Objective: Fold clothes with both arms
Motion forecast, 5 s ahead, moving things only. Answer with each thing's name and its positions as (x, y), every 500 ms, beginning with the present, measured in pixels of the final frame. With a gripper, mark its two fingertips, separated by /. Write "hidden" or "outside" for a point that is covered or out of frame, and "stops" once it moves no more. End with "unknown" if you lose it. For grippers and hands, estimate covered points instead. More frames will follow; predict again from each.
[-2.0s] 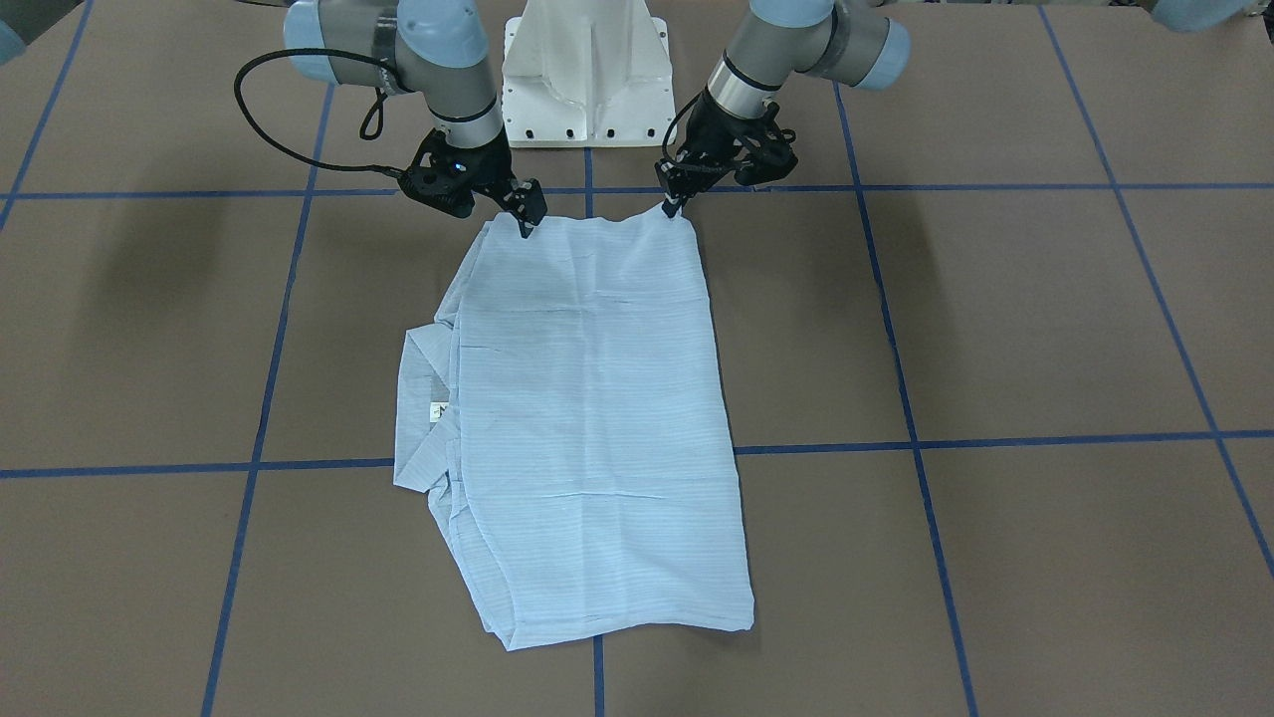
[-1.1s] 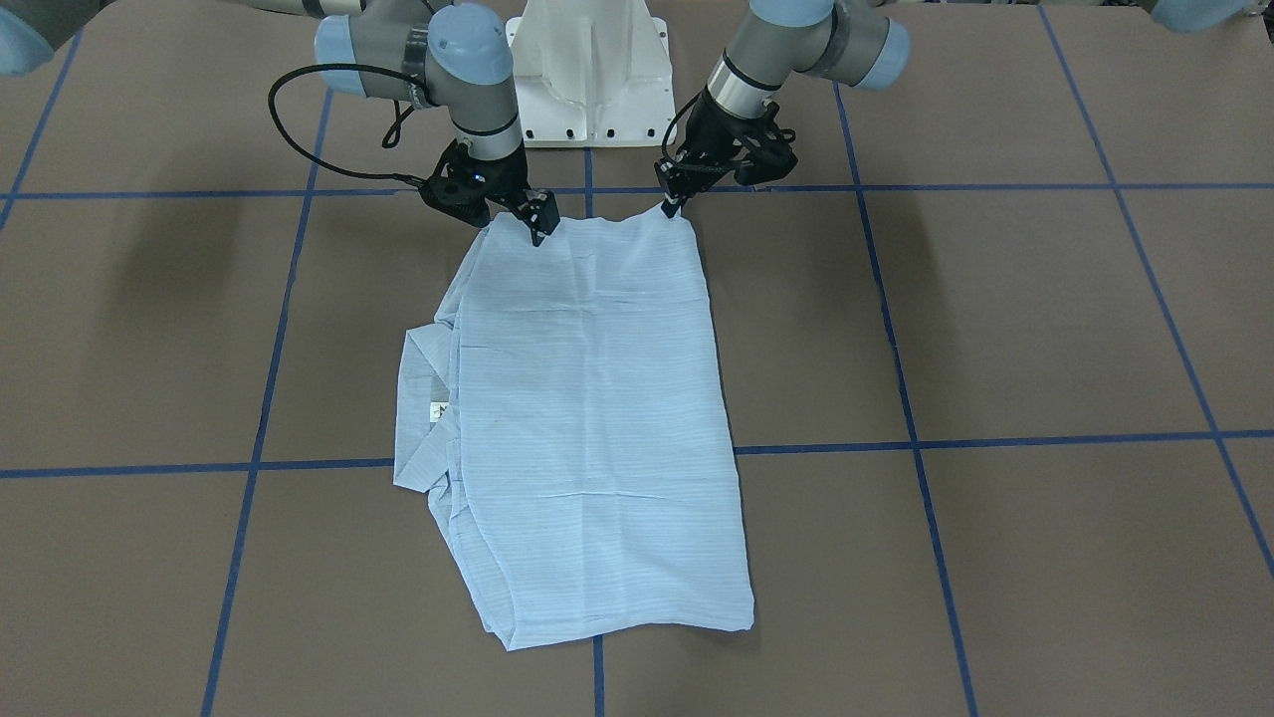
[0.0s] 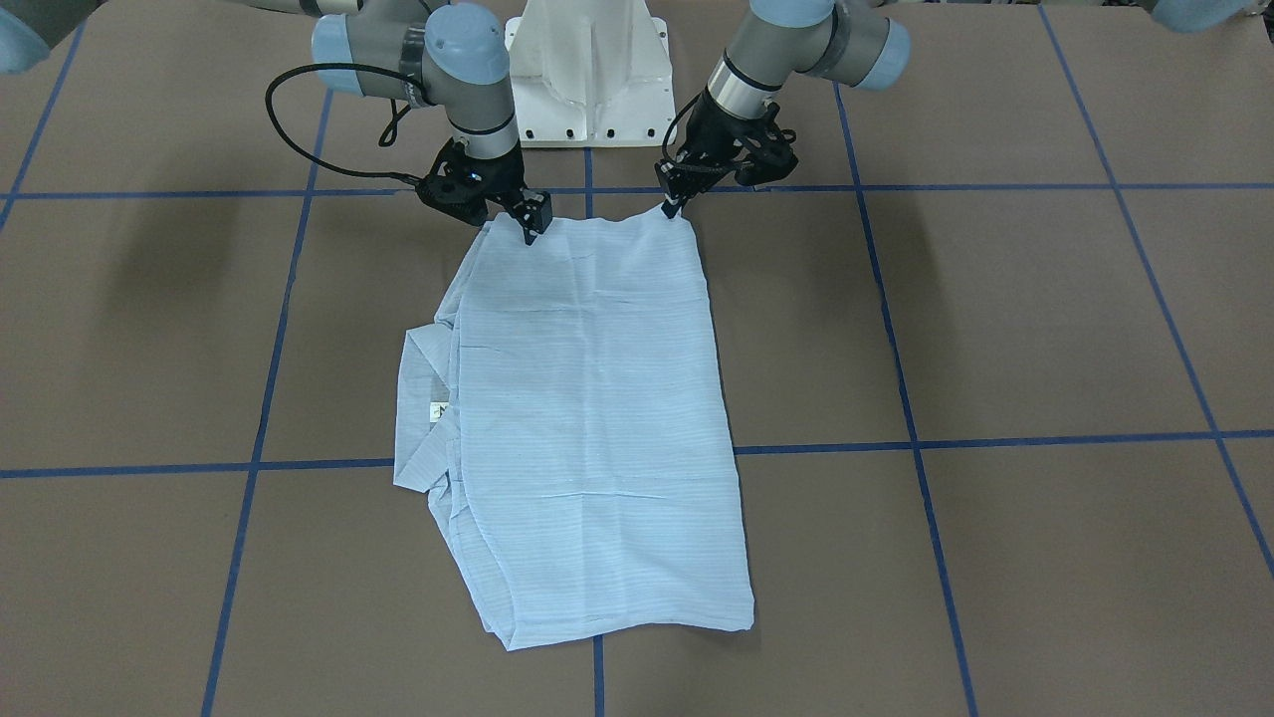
light blue shirt: (581, 426) (581, 425) (581, 425) (581, 420) (580, 403) (580, 386) (579, 365) (577, 341) (576, 317) (582, 339) (588, 368)
robot's left gripper: (668, 216)/(667, 216) (669, 218)/(668, 218) (669, 218)/(669, 218) (669, 218)/(668, 218) (666, 207)/(666, 207) (661, 152)/(660, 152) (659, 85)/(658, 85) (665, 79)/(664, 79) (677, 156)/(676, 156) (700, 249)/(699, 249) (711, 348)/(710, 348)
robot's right gripper: (532, 243)/(481, 221) (524, 240)/(492, 226) (519, 235)/(501, 228) (516, 225)/(515, 224) (513, 214)/(513, 214) (509, 164)/(509, 164) (511, 90)/(510, 89) (498, 101)/(497, 101) (494, 178)/(493, 178) (487, 275)/(486, 275) (511, 380)/(510, 380)

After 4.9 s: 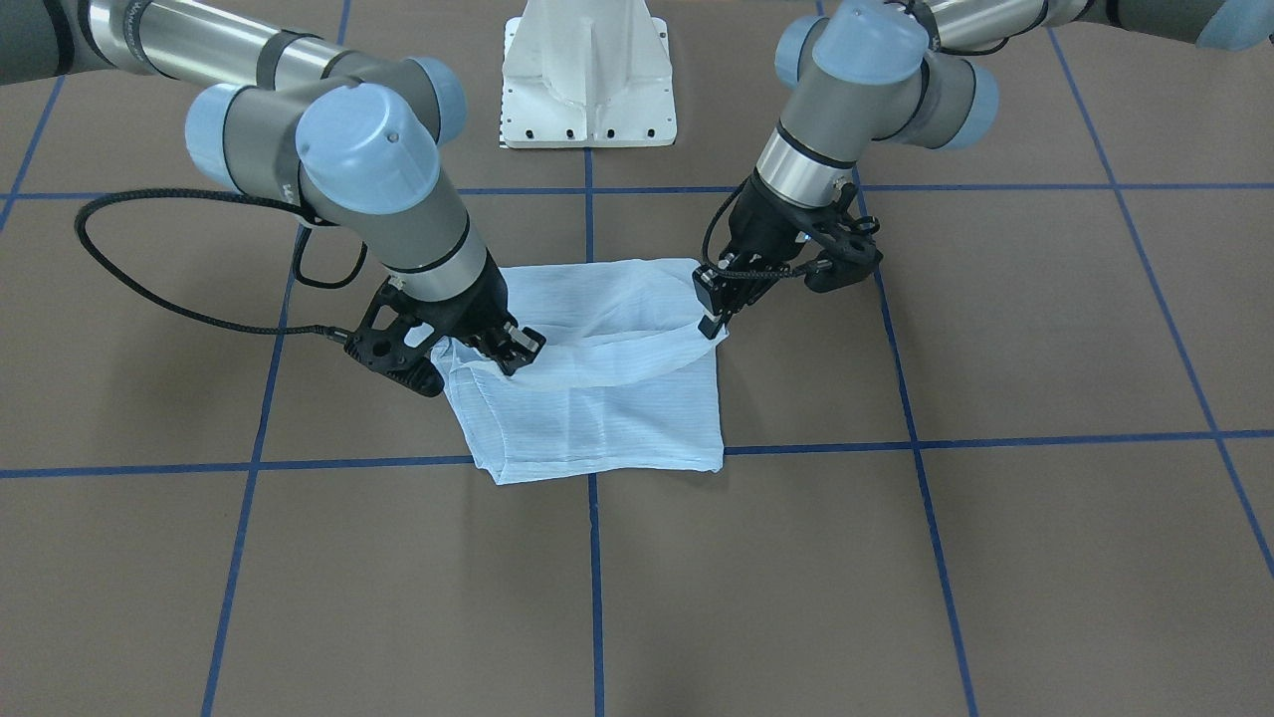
light blue shirt: (589, 366) (584, 374) (583, 382) (583, 390) stops
robot's left gripper: (707, 333)/(706, 333) (720, 406)/(720, 406) (719, 422)/(718, 423) (752, 417)/(713, 432) (821, 391)/(771, 406) (963, 354)/(908, 352) (1191, 334)/(1122, 321) outside/(1243, 275) outside outside outside
robot's right gripper: (510, 364)/(509, 364) (514, 432)/(513, 431) (525, 450)/(523, 449) (539, 480)/(483, 453) (507, 468)/(433, 447) (200, 469)/(112, 469) outside outside outside outside outside

